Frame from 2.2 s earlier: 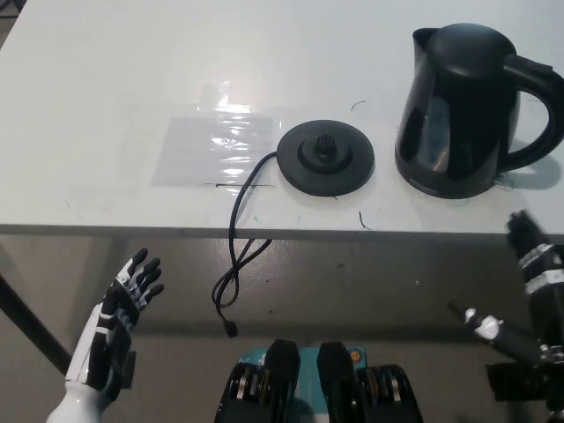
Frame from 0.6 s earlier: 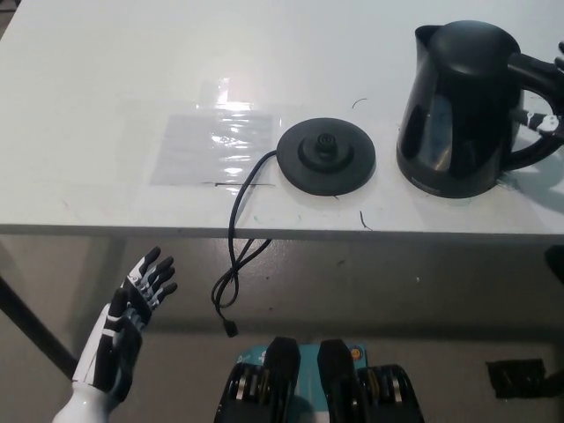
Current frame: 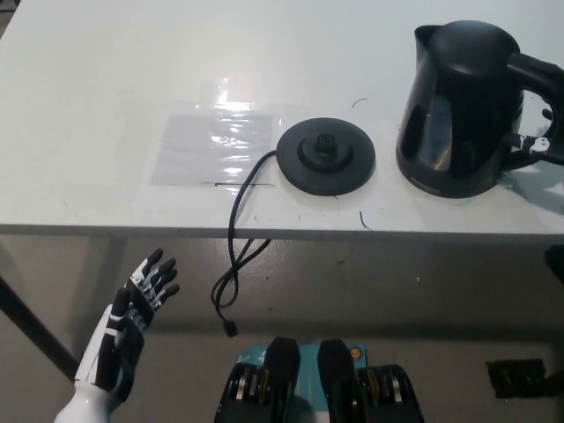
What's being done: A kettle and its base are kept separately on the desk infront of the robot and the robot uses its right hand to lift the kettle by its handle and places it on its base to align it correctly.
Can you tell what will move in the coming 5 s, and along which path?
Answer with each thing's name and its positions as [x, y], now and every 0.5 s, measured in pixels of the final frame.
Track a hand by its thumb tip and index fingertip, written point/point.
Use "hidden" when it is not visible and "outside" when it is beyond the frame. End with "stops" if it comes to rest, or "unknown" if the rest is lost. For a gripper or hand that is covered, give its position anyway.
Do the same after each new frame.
black electric kettle: [469, 112] [469, 112] [490, 115] [494, 106] [487, 52] [405, 42] [356, 60] [321, 83] [332, 82] [337, 77] [339, 77]
right robot hand: [506, 138]/[560, 72] [526, 108]/[559, 69] [556, 104]/[562, 53] outside outside [458, 17]/[486, 0] [423, 36]/[446, 4] [379, 59]/[396, 10] [389, 55]/[408, 6] [393, 53]/[411, 6] [396, 54]/[410, 9]

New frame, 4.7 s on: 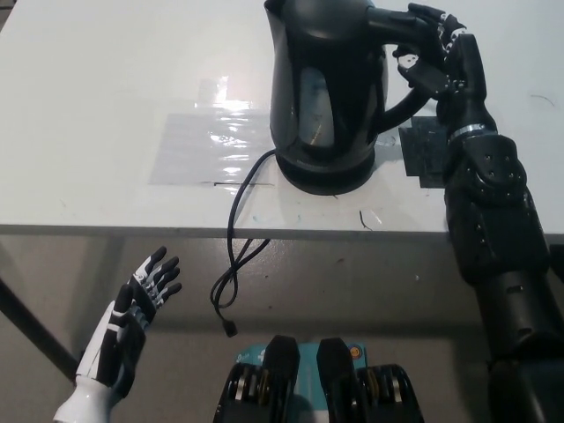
black electric kettle: [337, 77] [339, 78] [341, 79] [344, 88] [345, 93] [343, 93] [338, 92] [333, 92] [323, 96] stops
left robot hand: [127, 286]/[164, 249] [127, 289]/[164, 251] [127, 287]/[164, 248] [126, 285]/[164, 246] [126, 285]/[165, 246] [126, 284]/[165, 245] [126, 280]/[165, 242] [127, 277]/[165, 238] stops
right robot hand: [394, 53]/[410, 7] [397, 53]/[412, 9] [398, 53]/[416, 5] [401, 59]/[421, 11] [402, 65]/[425, 19] [399, 69]/[421, 23] [396, 70]/[413, 22] [393, 67]/[405, 25] [379, 69]/[388, 24] [372, 71]/[395, 15] [371, 68]/[401, 12]

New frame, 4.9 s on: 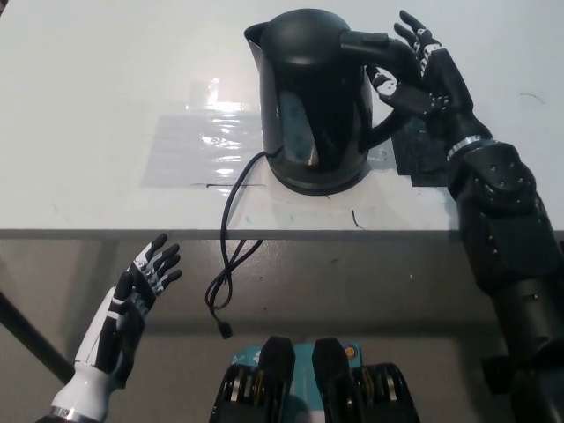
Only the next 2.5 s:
black electric kettle: [323, 98] [326, 93] [332, 97] [335, 99] stops
right robot hand: [369, 70]/[401, 12] [377, 63]/[402, 9] [441, 30]/[458, 2] [497, 53]/[519, 0] [509, 219]/[556, 128] [476, 306]/[542, 209]

